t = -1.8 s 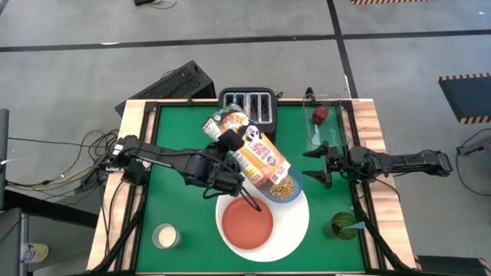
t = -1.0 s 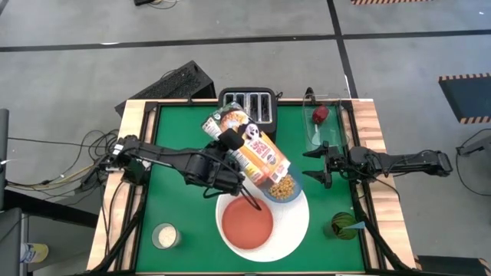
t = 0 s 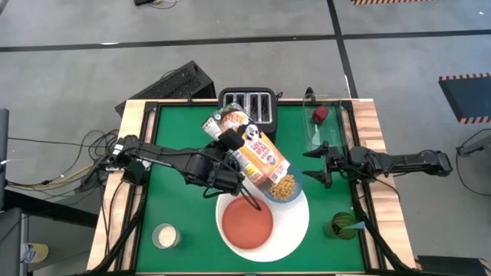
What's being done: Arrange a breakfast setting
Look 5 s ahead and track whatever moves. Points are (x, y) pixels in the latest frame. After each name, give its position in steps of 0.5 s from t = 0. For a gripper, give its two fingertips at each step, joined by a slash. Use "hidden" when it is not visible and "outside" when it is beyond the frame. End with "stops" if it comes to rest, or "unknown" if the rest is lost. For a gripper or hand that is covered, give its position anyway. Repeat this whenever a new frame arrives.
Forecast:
orange cereal bag: (246, 146) (247, 148) (246, 142) (248, 146) (247, 144) (248, 149) (249, 149) (250, 147) (252, 136) (249, 123) (242, 103)
robot's left gripper: (230, 131)/(224, 135) (230, 133)/(224, 137) (230, 128)/(224, 132) (231, 130)/(225, 134) (230, 129)/(224, 133) (230, 134)/(225, 139) (228, 138)/(224, 144) (226, 137)/(224, 145) (229, 132)/(230, 141) (223, 126)/(227, 135) (218, 110)/(223, 119)

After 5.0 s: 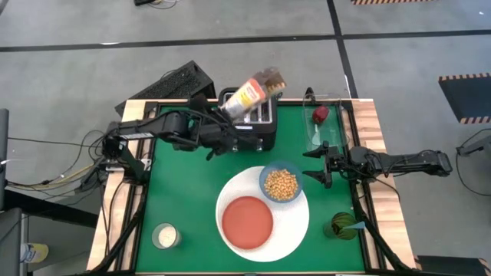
orange cereal bag: (242, 103) (234, 102) (232, 108) (231, 114) (227, 111) (226, 109) (227, 110) (228, 110) (221, 107) (213, 107) (202, 112)
robot's left gripper: (218, 110)/(223, 119) (222, 114)/(225, 117) (223, 127)/(226, 130) (224, 126)/(227, 129) (220, 120)/(224, 123) (222, 119)/(226, 122) (218, 121)/(222, 123) (218, 122)/(222, 125) (208, 123)/(211, 126) (205, 127)/(208, 129) (197, 134)/(201, 136)

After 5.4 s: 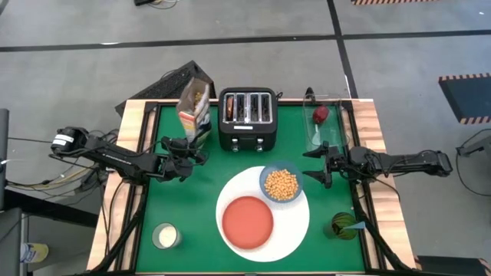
robot's left gripper: (193, 136)/(197, 138) (194, 137)/(198, 138) (195, 138)/(199, 140) (194, 139)/(197, 140) (190, 141)/(200, 145) (187, 145)/(197, 151) (190, 158)/(197, 165) (197, 162)/(200, 172) (200, 150)/(200, 162) (200, 151)/(198, 161) (197, 144)/(195, 152)
robot's right gripper: (303, 172)/(303, 155) (303, 172)/(303, 155) (303, 172)/(303, 155) (303, 172)/(303, 155) (303, 172)/(303, 155) (303, 172)/(303, 155) (303, 172)/(303, 155) (303, 172)/(303, 155) (303, 172)/(303, 155) (303, 172)/(303, 155) (309, 161)/(305, 150)

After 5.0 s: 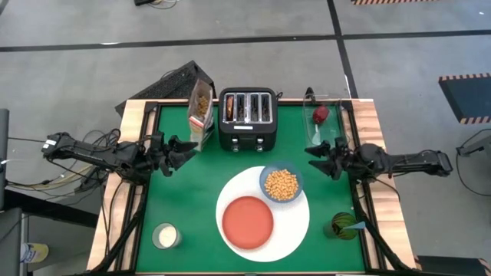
robot's right gripper: (309, 161)/(305, 150) (325, 121)/(325, 114) (319, 102)/(330, 104) (310, 95)/(327, 102) (307, 108)/(324, 115) (312, 112)/(329, 118) (315, 113)/(331, 120) (313, 114)/(328, 121) (313, 112)/(328, 118) (314, 117)/(327, 122) (315, 112)/(328, 117)

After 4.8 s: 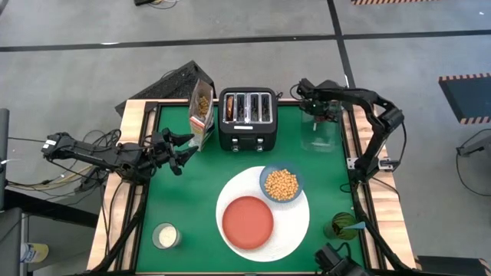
dark red fruit: (320, 113) (321, 103) (302, 114) (265, 162) (256, 198) (257, 213) (255, 212) (254, 211) (253, 218) stops
robot's left gripper: (194, 135)/(198, 146) (194, 135)/(198, 146) (193, 134)/(198, 145) (194, 134)/(198, 146) (196, 139)/(199, 151) (198, 145)/(201, 156) stops
robot's right gripper: (315, 115)/(328, 121) (316, 106)/(330, 111) (292, 119)/(304, 118) (257, 177)/(263, 166) (251, 213)/(257, 200) (256, 227)/(263, 214) (251, 225)/(259, 213) (251, 225)/(259, 213) (251, 226)/(260, 212) (237, 217)/(245, 206) (213, 163)/(223, 158)

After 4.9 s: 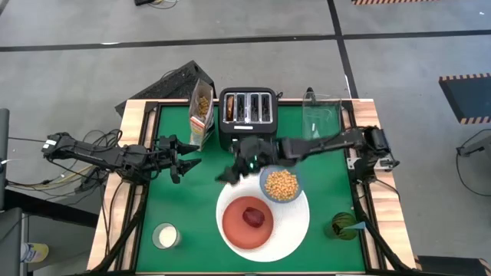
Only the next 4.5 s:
robot's left gripper: (199, 148)/(201, 159) (200, 148)/(201, 161) (200, 148)/(201, 161) (199, 146)/(201, 158) (198, 143)/(200, 157) (184, 124)/(190, 140) (179, 122)/(185, 137) stops
robot's right gripper: (216, 178)/(225, 172) (218, 111)/(228, 113) (232, 83)/(241, 89) (233, 62)/(241, 65) (234, 92)/(245, 93) (223, 103)/(235, 105) (221, 97)/(233, 100) (226, 100)/(237, 103) (223, 101)/(234, 103) (223, 103)/(234, 105)

